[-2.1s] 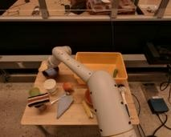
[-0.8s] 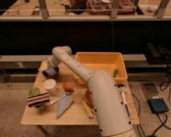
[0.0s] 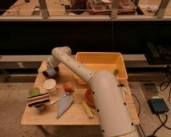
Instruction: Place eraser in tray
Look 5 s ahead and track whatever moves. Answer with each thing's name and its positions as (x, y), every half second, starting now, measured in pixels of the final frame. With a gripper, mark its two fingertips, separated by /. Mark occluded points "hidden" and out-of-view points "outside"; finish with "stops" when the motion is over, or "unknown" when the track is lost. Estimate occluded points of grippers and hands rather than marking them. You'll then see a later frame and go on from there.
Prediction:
robot's right gripper: (53, 66)/(40, 71) (49, 62)/(36, 71) (51, 68)/(39, 78) (54, 72)/(43, 83) (53, 72)/(43, 83) (51, 74)/(42, 89) (53, 81)/(45, 96) (51, 87)/(44, 102) (50, 90)/(45, 105) (50, 91)/(45, 106) (48, 91)/(44, 106)

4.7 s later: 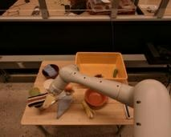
striped eraser: (39, 100) (38, 97) (38, 95) (37, 92) (48, 80) (64, 69) (82, 60) (91, 57) (90, 57) (90, 65) (88, 70)
robot's right gripper: (49, 91)/(45, 106) (47, 93)/(44, 105) (46, 97)/(45, 101) (43, 92)/(43, 93) (51, 81)/(50, 82) (67, 72)/(66, 73) (86, 62)/(85, 63) (94, 60)/(93, 61) (93, 60)/(92, 61) (92, 68)/(90, 68) (89, 73)/(88, 74)

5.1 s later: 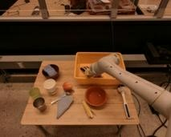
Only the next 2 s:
striped eraser: (87, 71) (86, 69) (87, 63) (88, 69) (84, 71)
robot's right gripper: (88, 73)/(87, 74) (88, 72)/(85, 72) (94, 65)/(80, 65) (96, 63)/(81, 63) (96, 63)/(81, 63)

